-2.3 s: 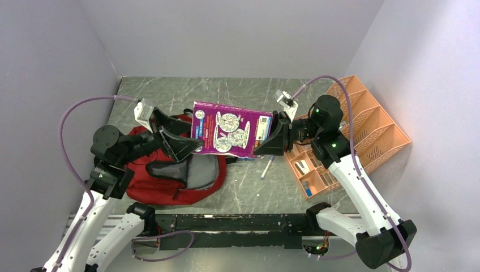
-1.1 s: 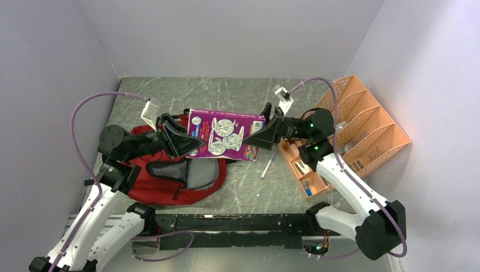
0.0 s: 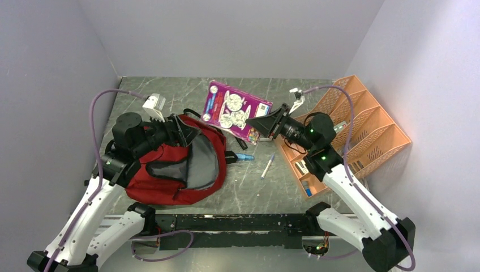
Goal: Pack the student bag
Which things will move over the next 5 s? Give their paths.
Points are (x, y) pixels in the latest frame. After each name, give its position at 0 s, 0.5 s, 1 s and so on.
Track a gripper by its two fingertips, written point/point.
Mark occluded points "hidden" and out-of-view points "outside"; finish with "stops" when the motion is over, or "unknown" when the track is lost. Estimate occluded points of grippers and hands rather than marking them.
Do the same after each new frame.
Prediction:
purple book: (236, 112) (250, 125) (251, 128) (252, 129) (253, 129) (254, 129) (256, 127) (248, 126) (231, 134) (213, 145) (200, 150)
robot's left gripper: (185, 126)/(200, 130) (173, 146)/(194, 148) (178, 157)/(196, 163) (173, 155)/(183, 160) (178, 157)/(180, 158) (178, 158)/(189, 163) (180, 156)/(181, 156) (176, 137)/(177, 137) (172, 137)/(172, 137) (172, 114)/(172, 115) (172, 115)/(173, 115)
robot's right gripper: (247, 119)/(248, 118) (257, 131)/(260, 131) (257, 133)/(261, 133) (259, 133)/(262, 133) (260, 133)/(263, 133) (260, 134)/(263, 133) (261, 134)/(264, 133) (260, 130)/(264, 130) (244, 133)/(246, 134) (222, 146)/(225, 147) (204, 152)/(207, 152)

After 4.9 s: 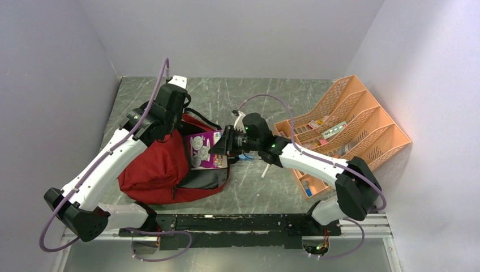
purple book: (205, 150) (179, 154) hidden hidden hidden hidden hidden hidden hidden hidden hidden
robot's left gripper: (172, 116)/(173, 116) (172, 112)/(172, 112) (173, 113)/(174, 113) (173, 114)/(174, 114) (172, 115)/(173, 116) (172, 117)/(173, 117) (175, 118)/(175, 118) (176, 120)/(177, 120) (176, 120)/(177, 120) (179, 121)/(180, 121) (194, 123)/(196, 124)
robot's right gripper: (210, 152)/(213, 152) (185, 155)/(188, 156) (169, 155)/(172, 156) (161, 157)/(169, 159) (168, 153)/(183, 154) (189, 146)/(206, 146) (210, 140)/(228, 136) (206, 148)/(223, 134) (209, 147)/(224, 135) (219, 131)/(222, 130) (217, 132)/(218, 132)

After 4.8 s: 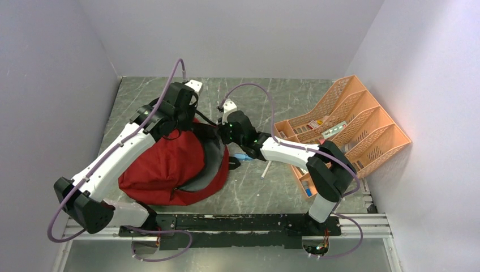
red backpack: (175, 161) (175, 162) (175, 162) (179, 158) stops
robot's left gripper: (189, 122)/(190, 122) (196, 127)/(206, 130) (187, 133)/(200, 136) (174, 141)/(189, 143) (161, 156)/(175, 152) (139, 158)/(153, 150) (136, 158)/(151, 150) (138, 156)/(153, 149) (139, 155)/(154, 149) (152, 154)/(166, 149) (170, 168)/(183, 162)
robot's right gripper: (219, 131)/(219, 131) (218, 130)/(218, 130) (218, 128)/(218, 128) (217, 116)/(218, 116) (229, 112)/(236, 110) (190, 175)/(197, 172) (181, 196)/(190, 194) (178, 191)/(186, 190) (185, 190)/(186, 190) (191, 184)/(191, 184) (193, 185)/(193, 185)

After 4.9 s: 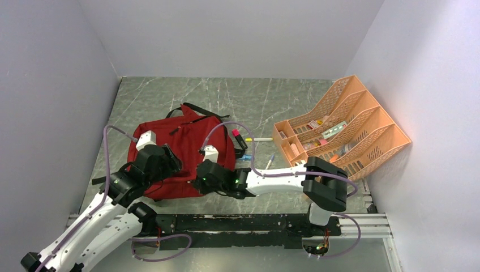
robot's left gripper: (169, 167)/(182, 161) (175, 177)/(187, 171) (178, 186)/(189, 179) (177, 189)/(188, 181) (174, 189)/(185, 181) (174, 187)/(185, 180) (188, 157)/(200, 156) (215, 163)/(222, 168) (217, 167)/(225, 174) (219, 174)/(219, 175) (221, 189)/(221, 189)
robot's right gripper: (194, 185)/(194, 185) (192, 185)/(192, 185) (194, 185)/(194, 185) (208, 181)/(208, 181) (224, 174)/(224, 174) (238, 158)/(238, 158) (236, 157)/(236, 157) (232, 159)/(232, 159) (232, 160)/(232, 160) (234, 159)/(234, 159) (232, 140)/(232, 140)

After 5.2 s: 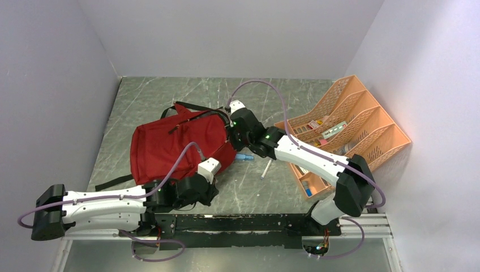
red backpack: (183, 150) (183, 153) (182, 156) (182, 156) (183, 158) (183, 159) (182, 160) (182, 160) (182, 161) (181, 165) (181, 166)
robot's left gripper: (218, 190)/(219, 191) (200, 159)/(219, 170) (210, 165)/(224, 180) (218, 173)/(218, 173) (217, 180)/(217, 180) (216, 183)/(216, 183) (214, 182)/(215, 183) (211, 183)/(211, 183) (209, 169)/(225, 180) (219, 170)/(226, 174) (221, 170)/(221, 171)
robot's right gripper: (231, 140)/(231, 140) (230, 163)/(230, 163) (230, 167)/(230, 167) (232, 166)/(232, 166) (233, 150)/(233, 150) (230, 137)/(230, 137) (223, 126)/(223, 126) (228, 128)/(228, 128) (232, 139)/(232, 139) (232, 151)/(232, 151) (228, 172)/(228, 172)

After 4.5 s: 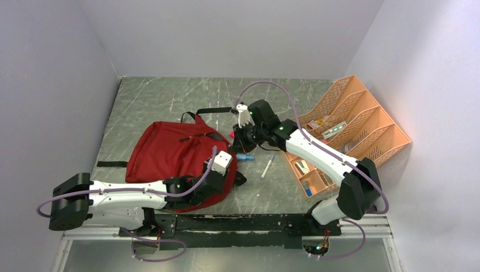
red backpack: (181, 165) (181, 166) (181, 167) (181, 168) (180, 170) (180, 171) (179, 171) (180, 172) (181, 174) stops
robot's left gripper: (219, 170)/(226, 174) (221, 170)/(221, 171) (221, 177)/(222, 177) (221, 185)/(221, 185) (215, 191)/(215, 191) (210, 184)/(229, 197) (211, 172)/(231, 180) (228, 172)/(228, 172) (231, 182)/(231, 182) (229, 188)/(230, 188) (231, 187)/(232, 187)
robot's right gripper: (232, 151)/(232, 151) (228, 172)/(228, 172) (233, 152)/(233, 152) (225, 143)/(225, 143) (225, 149)/(225, 149) (234, 153)/(234, 153) (233, 160)/(233, 160) (234, 161)/(234, 161) (227, 153)/(227, 153) (215, 144)/(215, 144) (208, 149)/(208, 149)

